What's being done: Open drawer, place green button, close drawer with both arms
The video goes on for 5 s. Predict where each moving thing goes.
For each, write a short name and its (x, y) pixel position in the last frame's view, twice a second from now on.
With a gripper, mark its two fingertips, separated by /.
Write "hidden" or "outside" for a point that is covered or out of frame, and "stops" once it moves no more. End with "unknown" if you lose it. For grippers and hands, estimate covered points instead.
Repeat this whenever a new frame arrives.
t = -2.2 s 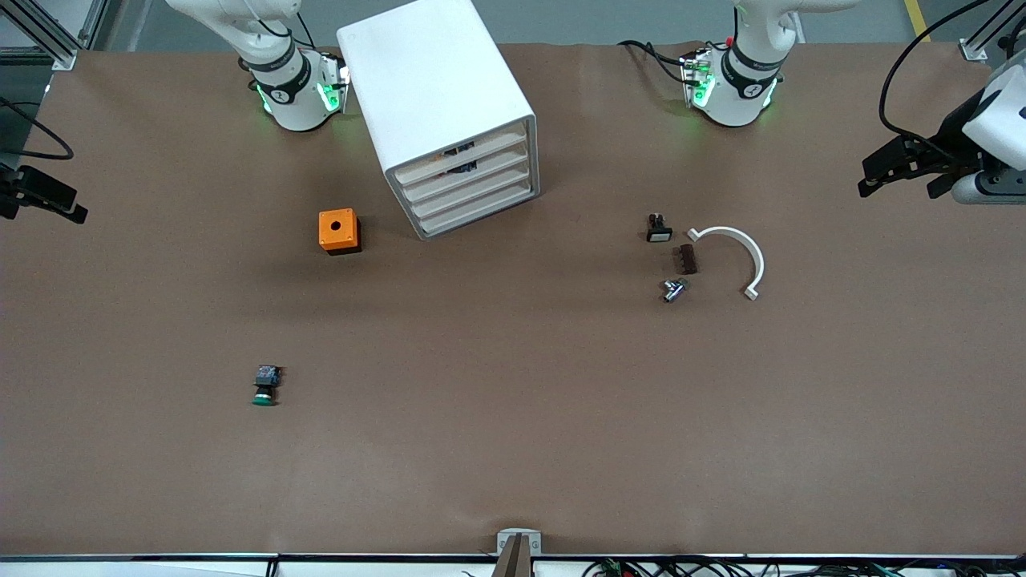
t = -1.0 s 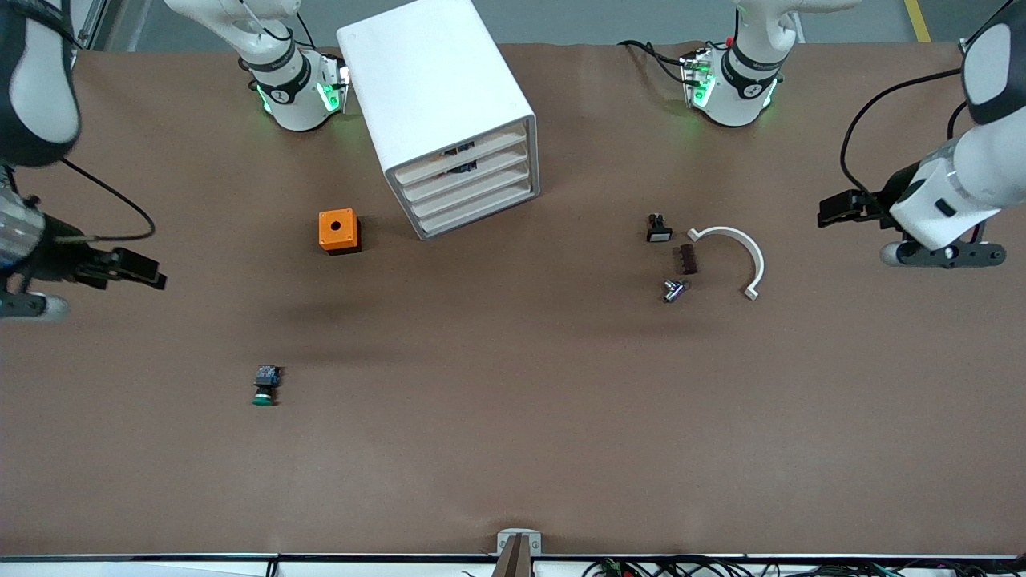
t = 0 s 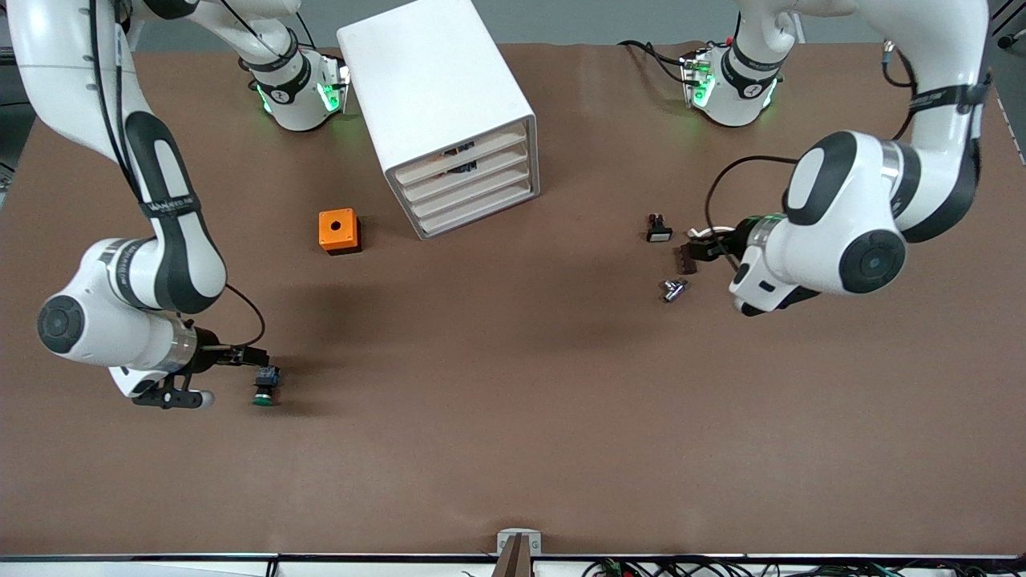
green push button: (266, 385) (266, 385) (266, 385) (263, 388) (259, 382) (262, 367) (277, 340) (291, 314) (338, 285) (382, 257) (441, 245)
white cabinet drawer: (449, 149) (449, 149) (449, 149) (449, 149) (449, 149) (449, 149) (449, 149) (449, 149) (452, 155) (466, 181) (474, 194)
robot's left gripper: (693, 242)/(740, 226) (622, 254)/(652, 215) (578, 253)/(591, 211) (559, 250)/(562, 217) (529, 219)/(530, 195) (511, 197)/(512, 180) (505, 186)/(505, 171) (501, 174)/(501, 168) (503, 176)/(503, 173) (518, 208)/(518, 203) (525, 230)/(525, 220)
robot's right gripper: (223, 360)/(265, 361) (241, 370)/(279, 373) (257, 373)/(278, 375) (258, 376)/(275, 378) (252, 368)/(269, 370) (258, 348)/(277, 352) (259, 319)/(278, 325) (285, 289)/(305, 297) (345, 256)/(364, 269) (389, 233)/(406, 249) (450, 225)/(463, 243)

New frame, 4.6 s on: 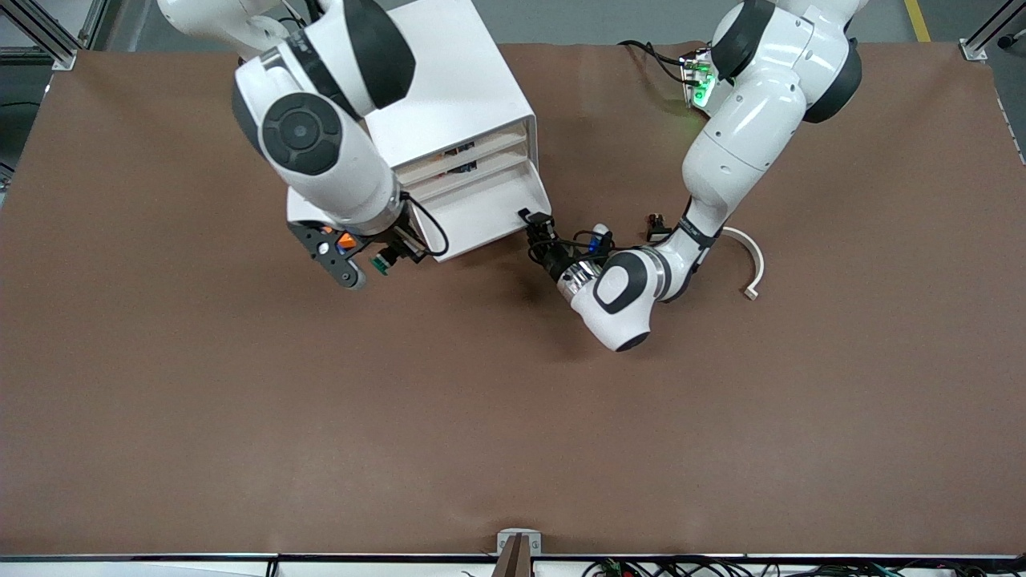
green push button: (391, 253) (449, 244) (466, 240) (483, 236) (488, 236) (489, 237) (489, 237) (489, 237) hidden hidden hidden
white cabinet drawer: (470, 188) (475, 196) (475, 196) (475, 196) (475, 196) (475, 196) (475, 196) (474, 194) (465, 177) (455, 161) (449, 149)
robot's left gripper: (520, 214)/(520, 209) (525, 232)/(525, 220) (525, 259)/(530, 227) (526, 280)/(540, 242) (531, 287)/(554, 251) (537, 307)/(567, 276) (525, 316)/(562, 293) (495, 296)/(534, 277) (485, 268)/(523, 251) (467, 239)/(505, 223) (454, 215)/(490, 198)
robot's right gripper: (399, 231)/(415, 248) (458, 225)/(470, 243) (489, 219)/(500, 235) (493, 220)/(503, 235) (491, 220)/(503, 240) (475, 220)/(497, 256) (397, 244)/(429, 281) (301, 276)/(342, 307) (189, 288)/(238, 309) (114, 280)/(168, 291) (66, 243)/(125, 248)

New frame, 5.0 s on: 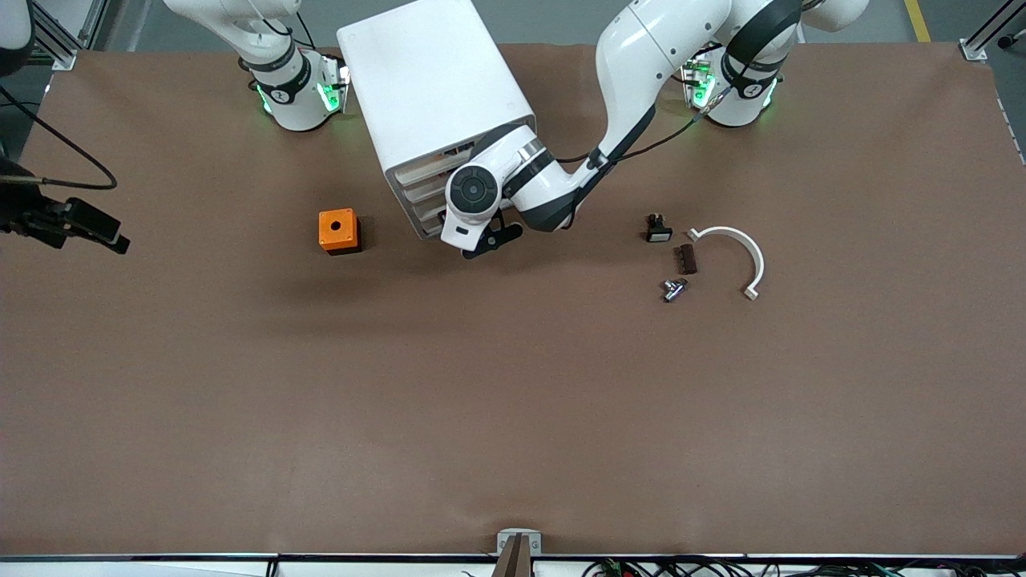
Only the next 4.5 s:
robot's left gripper: (454, 215)/(490, 198) (453, 214)/(488, 196) (458, 239)/(494, 218) (542, 287)/(584, 261) (686, 262)/(738, 245) (797, 230)/(852, 224) (856, 216)/(914, 214) (857, 227)/(917, 226) (867, 216)/(931, 216) (866, 216)/(930, 216)
robot's right gripper: (66, 243)/(125, 248) (61, 222)/(120, 226) (61, 224)/(121, 227) (56, 223)/(117, 226) (50, 220)/(112, 223) stops

